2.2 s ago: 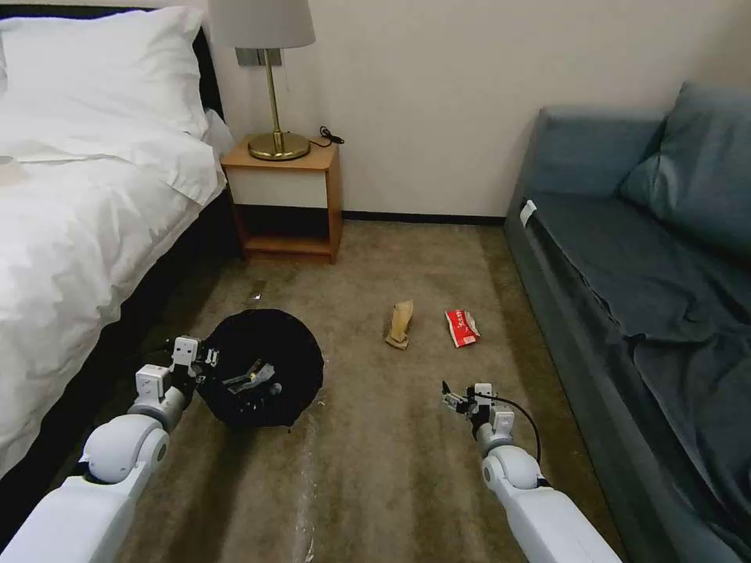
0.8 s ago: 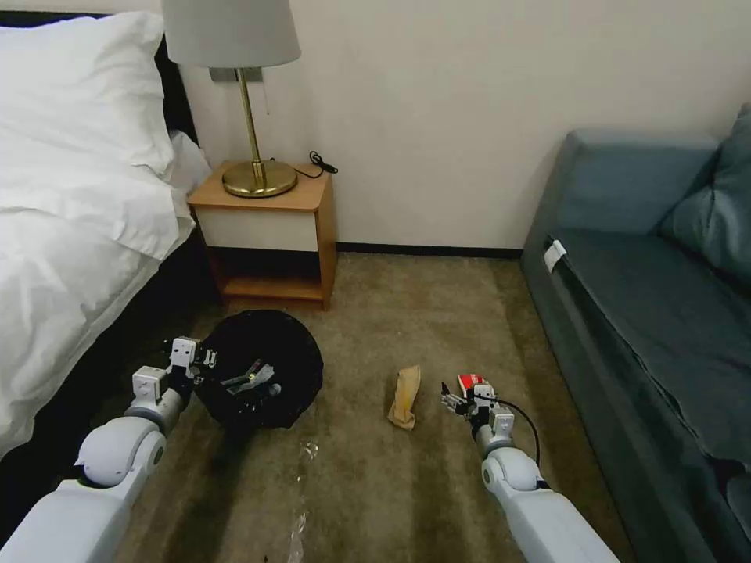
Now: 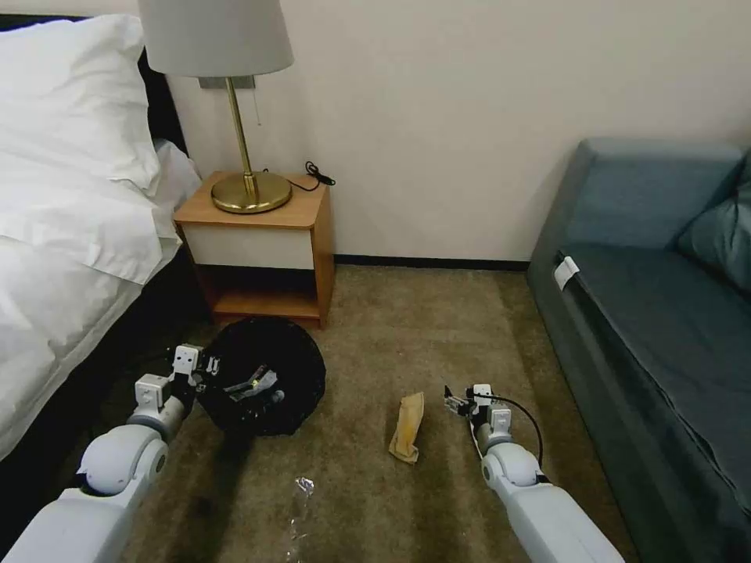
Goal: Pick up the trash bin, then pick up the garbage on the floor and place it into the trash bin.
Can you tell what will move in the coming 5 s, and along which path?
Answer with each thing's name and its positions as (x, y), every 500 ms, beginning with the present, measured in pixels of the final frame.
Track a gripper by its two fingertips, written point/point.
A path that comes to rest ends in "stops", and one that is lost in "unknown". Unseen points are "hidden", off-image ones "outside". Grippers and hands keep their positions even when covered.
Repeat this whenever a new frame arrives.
trash bin with black liner: (262, 376) (265, 376) (265, 378) (265, 380) (268, 384) (265, 381) (265, 379) (270, 378) (275, 376) (278, 371) (279, 365)
red and white wrapper: (485, 429) (485, 429) (485, 429) (485, 429) (482, 426) (475, 421) (468, 411) (462, 390) (456, 369) (397, 324) (309, 324)
robot's left gripper: (219, 347)/(221, 347) (223, 347)/(225, 347) (223, 347)/(225, 347) (226, 350)/(228, 351) (229, 354)/(231, 355) (224, 352)/(226, 352) (223, 352)/(225, 353) (227, 353)/(229, 353) (235, 347)/(237, 347) (239, 339)/(241, 340) (239, 333)/(241, 333)
robot's right gripper: (482, 387)/(445, 388) (492, 396)/(455, 397) (502, 411)/(466, 413) (502, 430)/(467, 432) (499, 425)/(464, 427) (477, 423)/(461, 424) (466, 425)/(465, 425) (465, 422)/(464, 422) (455, 372)/(454, 372) (387, 318)/(386, 319) (315, 328)/(314, 329)

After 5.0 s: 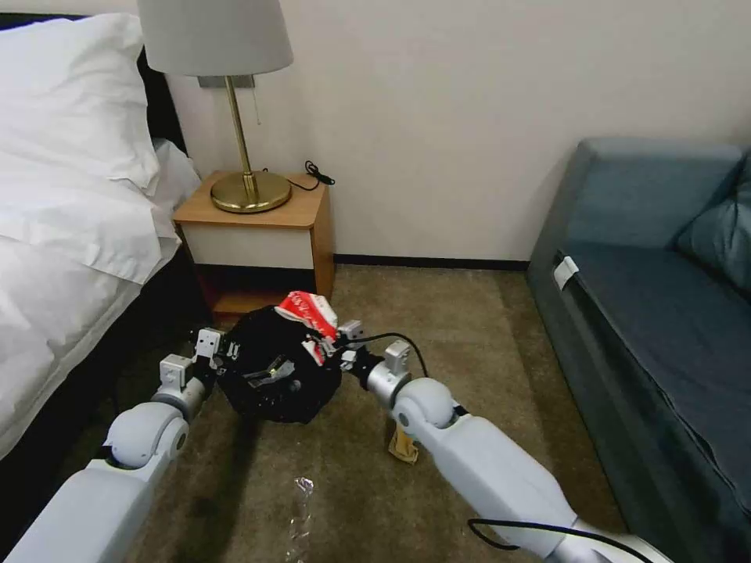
red and white wrapper: (309, 324) (300, 345) (292, 367) (284, 376) (283, 375) (285, 374) (287, 377) (288, 380) (289, 381) stops
crumpled brown paper bag: (407, 428) (407, 428) (407, 428) (407, 428) (407, 428) (407, 428) (407, 428) (407, 428) (401, 419) (404, 401) (385, 342)
robot's left gripper: (239, 333)/(241, 333) (241, 332)/(243, 332) (241, 335)/(243, 335) (238, 337)/(240, 337) (237, 332)/(239, 332) (237, 333)/(239, 334) (239, 336)/(241, 336) (243, 341)/(245, 342) (240, 340)/(242, 341) (241, 346)/(243, 347) (245, 347)/(247, 348)
robot's right gripper: (315, 328)/(314, 329) (291, 348)/(281, 354) (298, 352)/(266, 370) (338, 334)/(300, 352) (426, 355)/(391, 364) (429, 395)/(394, 405) (427, 412)/(392, 423) (421, 423)/(387, 433) (408, 426)/(392, 431) (403, 414)/(403, 414) (388, 341)/(388, 341)

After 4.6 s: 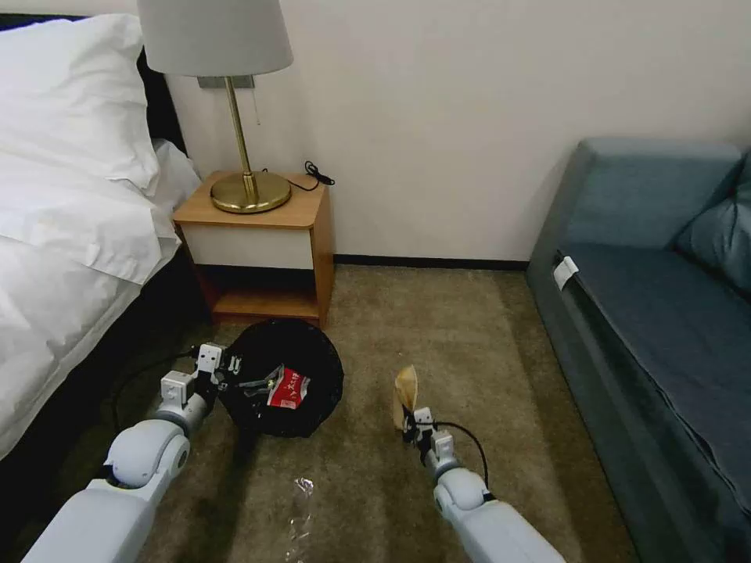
trash bin with black liner: (280, 378) (283, 379) (288, 377) (292, 374) (293, 375) (295, 375) (296, 375) (297, 371) (300, 360) (292, 363) (284, 365)
red and white wrapper: (287, 387) (290, 387) (295, 386) (299, 385) (301, 384) (303, 384) (304, 383) (305, 381) (311, 373) (307, 373) (303, 374)
crumpled brown paper bag: (405, 398) (380, 328) (344, 329) (309, 348) (308, 367) (307, 385) (308, 399) (316, 395) (323, 384) (307, 383) (292, 382)
robot's left gripper: (241, 345)/(243, 346) (244, 347)/(246, 347) (249, 342)/(251, 343) (254, 343)/(256, 343) (256, 346)/(257, 346) (256, 345)/(258, 345) (256, 346)/(258, 347) (255, 343)/(257, 343) (254, 337)/(256, 337) (242, 341)/(244, 340) (231, 360)/(233, 359)
robot's right gripper: (405, 402)/(404, 402) (382, 333)/(382, 334) (333, 335)/(332, 335) (304, 365)/(304, 365) (295, 376)/(295, 376) (308, 370)/(289, 384) (324, 356)/(287, 379) (403, 321)/(363, 320) (472, 342)/(434, 337) (488, 358)/(450, 352) (483, 363)/(445, 358)

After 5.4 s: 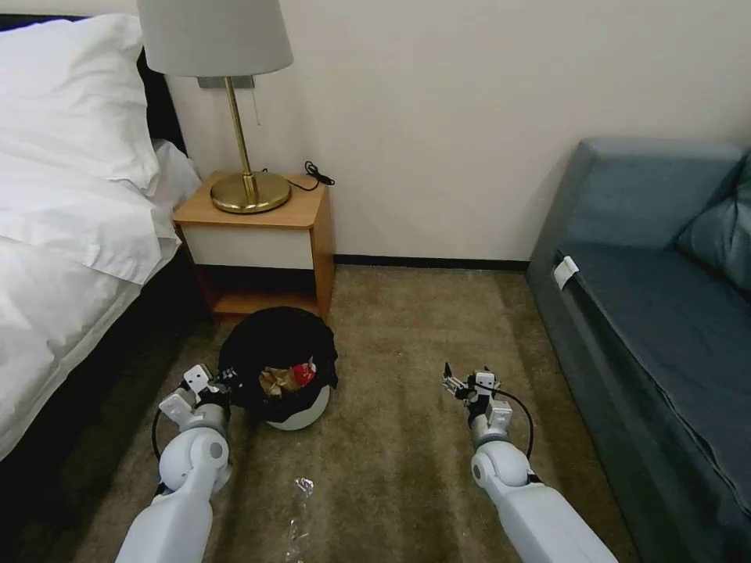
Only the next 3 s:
robot's left gripper: (230, 367)/(232, 366) (226, 377)/(238, 368) (192, 388)/(228, 369) (160, 366)/(213, 356) (152, 355)/(208, 353) (160, 356)/(215, 354) (160, 356)/(215, 354)
robot's right gripper: (484, 369)/(446, 366) (486, 378)/(448, 374) (478, 371)/(439, 369) (466, 366)/(426, 365) (484, 366)/(444, 364) stops

